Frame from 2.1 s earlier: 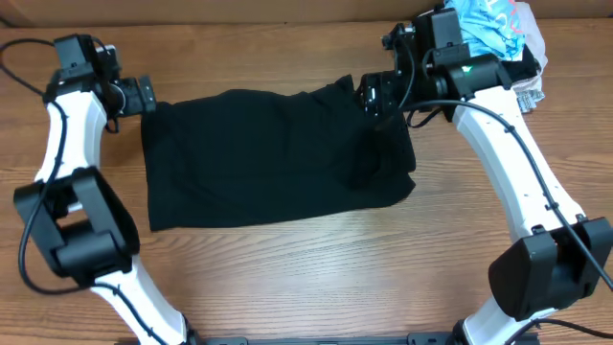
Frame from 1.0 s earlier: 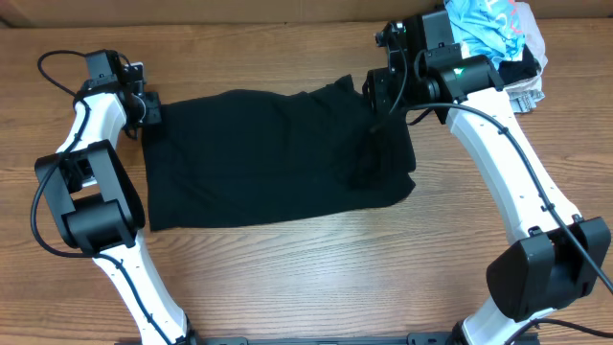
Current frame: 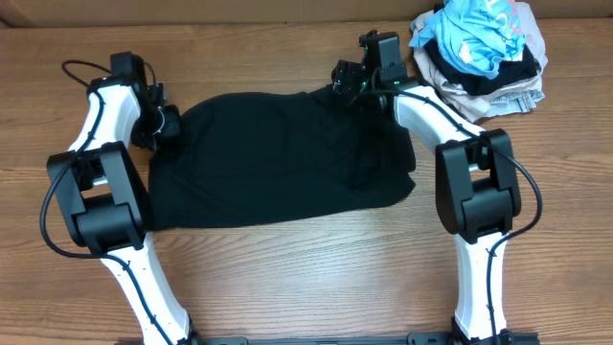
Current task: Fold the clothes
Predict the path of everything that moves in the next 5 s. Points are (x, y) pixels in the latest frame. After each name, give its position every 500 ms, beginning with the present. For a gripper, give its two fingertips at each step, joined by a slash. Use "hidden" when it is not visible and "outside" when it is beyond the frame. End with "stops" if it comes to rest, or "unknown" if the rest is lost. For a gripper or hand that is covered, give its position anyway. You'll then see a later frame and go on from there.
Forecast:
robot's left gripper: (173, 138)/(173, 138) (176, 137)/(176, 137) (176, 137)/(176, 137) (176, 136)/(176, 136) (168, 124)/(169, 124) (159, 113)/(159, 113) (169, 160)/(169, 159) (200, 170)/(200, 170) (202, 167)/(203, 167) (202, 166)/(203, 166) (203, 158)/(203, 158)
robot's right gripper: (334, 74)/(361, 79) (345, 71)/(353, 74) (346, 76)/(359, 81) (350, 77)/(354, 79) (355, 51)/(355, 51) (381, 73)/(381, 73) (403, 125)/(404, 125) (392, 121)/(414, 124) (391, 109)/(417, 113) (373, 105)/(394, 107) (355, 111)/(369, 109)

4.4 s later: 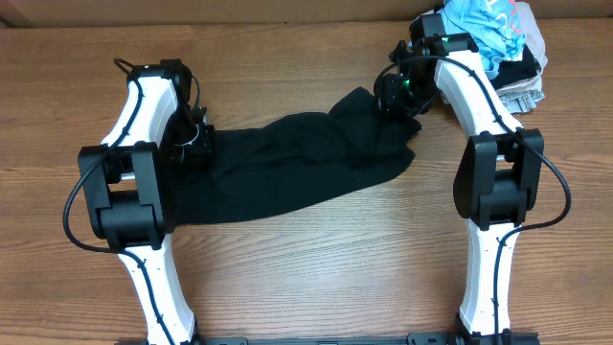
black shirt: (285, 164) (285, 155) (284, 147) (283, 138) (278, 131) (280, 149) (283, 154) stops
robot's left gripper: (202, 166)/(203, 166) (203, 160)/(203, 160) (199, 149)/(199, 149) (157, 75)/(157, 75) (136, 68)/(137, 68) (136, 114)/(137, 114) (145, 164)/(167, 161) (146, 167)/(169, 164) (144, 178)/(166, 173) (169, 162)/(170, 162) (154, 162)/(155, 161)
robot's right gripper: (374, 106)/(397, 109) (356, 111)/(374, 109) (371, 95)/(371, 95) (368, 37)/(368, 37) (362, 23)/(362, 23) (383, 95)/(383, 95) (381, 135)/(403, 136) (384, 127)/(405, 128) (384, 87)/(418, 87) (389, 84)/(424, 83) (389, 85)/(424, 84)

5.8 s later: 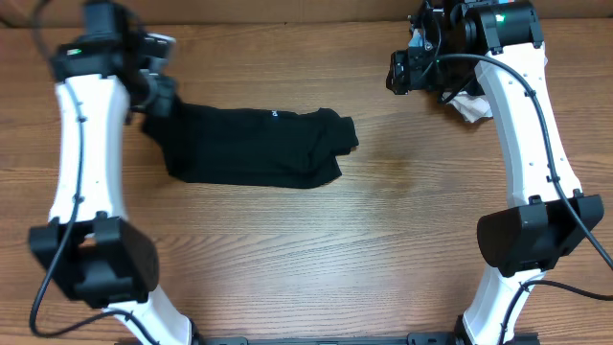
black shirt: (249, 146) (268, 149) (267, 149) (265, 149) (263, 149) (261, 149) (283, 149) (328, 136) (311, 132) (296, 133) (288, 133)
robot's left gripper: (165, 102)/(167, 102) (249, 148)/(251, 150) (227, 129)/(261, 150) (200, 87)/(246, 104) (195, 88)/(241, 103) (185, 92)/(233, 104) (178, 93)/(226, 103) (147, 96)/(197, 99) (150, 92)/(200, 93) stops
robot's right gripper: (388, 86)/(426, 85) (387, 89)/(427, 88) (357, 121)/(389, 125) (323, 142)/(357, 147) (329, 139)/(354, 143) (333, 144)/(334, 144) (354, 149)/(355, 149) (398, 121)/(399, 121) (289, 110)/(291, 110) (266, 139)/(306, 136) (313, 139)/(342, 141)

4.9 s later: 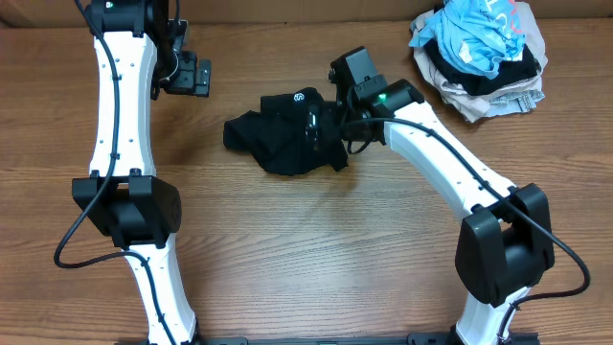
black shirt: (288, 133) (287, 133) (288, 132) (291, 131) (294, 129) (300, 126) (306, 127) (303, 126) (300, 126) (315, 126) (350, 120)
robot's right gripper: (307, 130)/(348, 132) (328, 164)/(333, 165) (361, 100)/(369, 104) (305, 129)/(334, 142) (301, 154)/(327, 165) (348, 133)/(369, 143) (356, 125)/(384, 147) (294, 124)/(328, 147) (291, 124)/(320, 145) (322, 139)/(326, 141) (376, 129)/(380, 131)

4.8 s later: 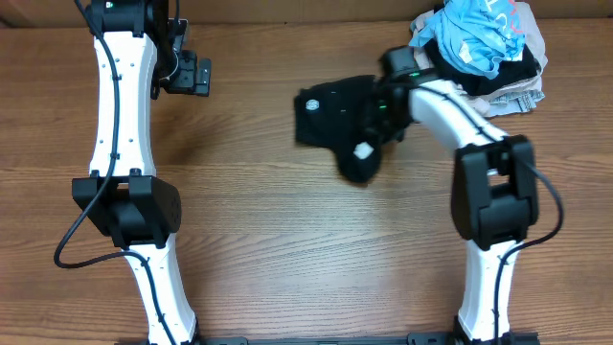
black shirt: (347, 122) (355, 115) (361, 111) (358, 118) (356, 119) (354, 114) hidden hidden hidden (479, 34) (480, 34)
robot's right gripper: (365, 133)/(369, 134) (376, 98)/(380, 99) (371, 92)/(387, 98) (342, 134)/(379, 155) (342, 122)/(373, 146) (356, 136)/(357, 137) (383, 98)/(385, 99) outside outside (457, 37)/(484, 52) outside

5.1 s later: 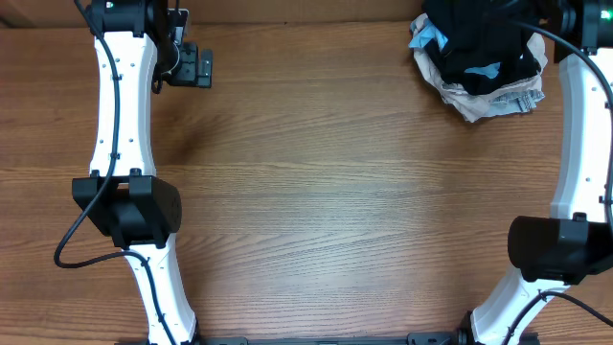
robot's right gripper: outside outside/(519, 3) (459, 28)/(500, 45) outside outside outside (595, 23)/outside (493, 144)/(546, 151) (470, 177)/(516, 182) (452, 190)/(495, 196) (451, 190)/(494, 196)

